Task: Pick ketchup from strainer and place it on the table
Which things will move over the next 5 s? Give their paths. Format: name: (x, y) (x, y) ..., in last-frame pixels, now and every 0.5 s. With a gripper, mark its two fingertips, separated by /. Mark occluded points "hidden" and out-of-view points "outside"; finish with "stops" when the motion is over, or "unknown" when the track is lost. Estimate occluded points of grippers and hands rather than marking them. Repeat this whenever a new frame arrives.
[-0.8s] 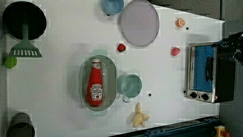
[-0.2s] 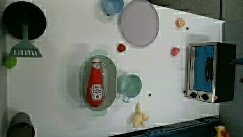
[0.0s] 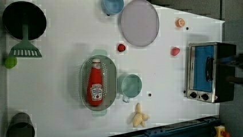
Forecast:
red ketchup bottle: (95, 84) (95, 84) (95, 84) (95, 84) (95, 84) (96, 84) (97, 83) (99, 81) (112, 79) (135, 65) (171, 49)
black robot gripper: (216, 62)/(226, 79) (154, 87)/(164, 95) (113, 101)/(121, 104) (99, 102)/(108, 104) (93, 100)/(104, 101) (89, 99)/(101, 99) (90, 95)/(102, 96) (91, 92)/(103, 93) (100, 88)/(114, 90) (122, 73)/(136, 76) (158, 55)/(172, 59)

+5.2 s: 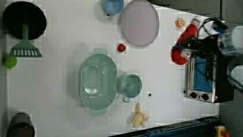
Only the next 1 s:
red ketchup bottle: (186, 43) (198, 47) (176, 57)
black robot gripper: (173, 48)/(187, 53) (186, 51)/(199, 56) (167, 61)/(178, 65)

